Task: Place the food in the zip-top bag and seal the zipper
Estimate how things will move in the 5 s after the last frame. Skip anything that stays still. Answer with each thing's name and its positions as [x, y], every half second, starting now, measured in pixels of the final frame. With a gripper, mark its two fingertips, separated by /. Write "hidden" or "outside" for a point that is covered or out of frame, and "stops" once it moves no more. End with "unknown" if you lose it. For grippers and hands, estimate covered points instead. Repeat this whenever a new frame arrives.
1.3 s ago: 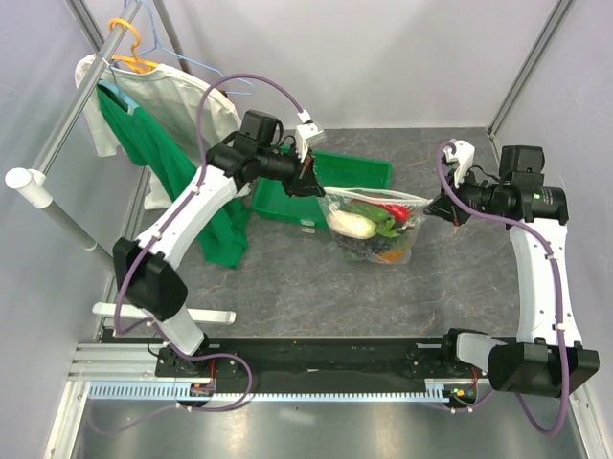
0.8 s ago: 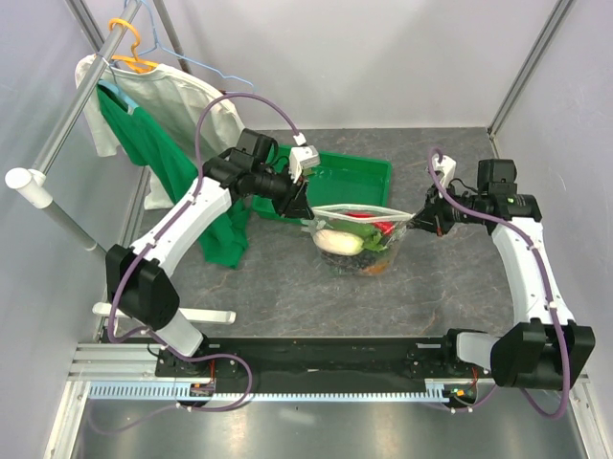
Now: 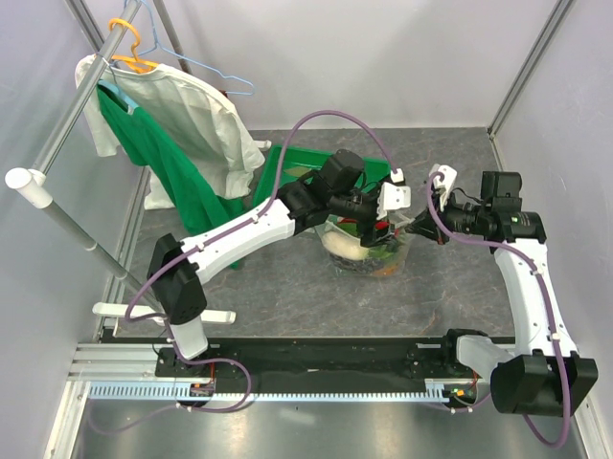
robot's left gripper: [399, 211]/[398, 241] [407, 217]/[405, 231] [396, 217]/[396, 217] [395, 219]/[395, 219] [395, 220]/[395, 220] [401, 207]/[398, 223] [409, 208]/[407, 220] [405, 215]/[405, 215] [388, 213]/[388, 214] [356, 204]/[356, 205] [325, 199]/[325, 199]
robot's right gripper: [407, 226]/[407, 226] [406, 229]/[406, 229] [403, 239]/[408, 228] [402, 228]/[406, 221] [401, 219]/[401, 219] [401, 220]/[401, 220] [401, 222]/[401, 222] [403, 222]/[403, 222] [407, 222]/[407, 222] [412, 220]/[412, 220] [417, 219]/[417, 219]

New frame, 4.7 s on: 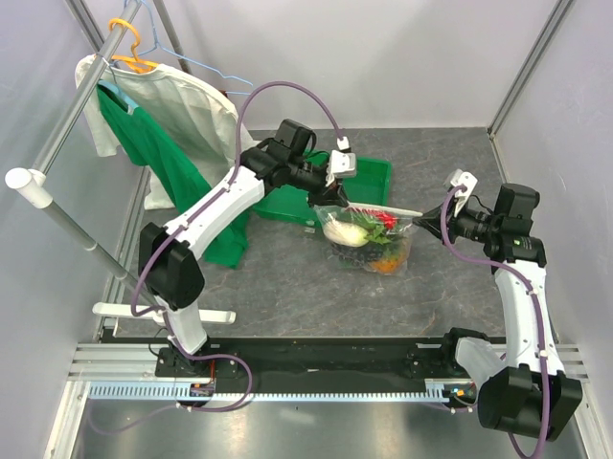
clear zip-top bag with toy food: [368, 237] [367, 235] [368, 238] [371, 244] [372, 245] [379, 233] [397, 225] [371, 245] [340, 229] [331, 277] [334, 277]
robot's left gripper: [347, 203]/[347, 203] [314, 198]/[314, 199] [313, 200]/[314, 210] [359, 205]/[356, 226] [362, 221]/[362, 221] [379, 206]/[379, 206] [408, 195]/[408, 195] [376, 221]/[376, 221] [344, 209]/[344, 209] [324, 309]/[324, 309] [354, 256]/[350, 289]
robot's right gripper: [414, 219]/[414, 219] [418, 219]/[418, 219] [417, 225]/[417, 225] [417, 232]/[417, 232] [416, 235]/[416, 235] [419, 178]/[437, 168] [476, 100]/[483, 112] [481, 102]/[489, 114] [478, 108]/[486, 118] [470, 123]/[482, 131] [456, 151]/[472, 156]

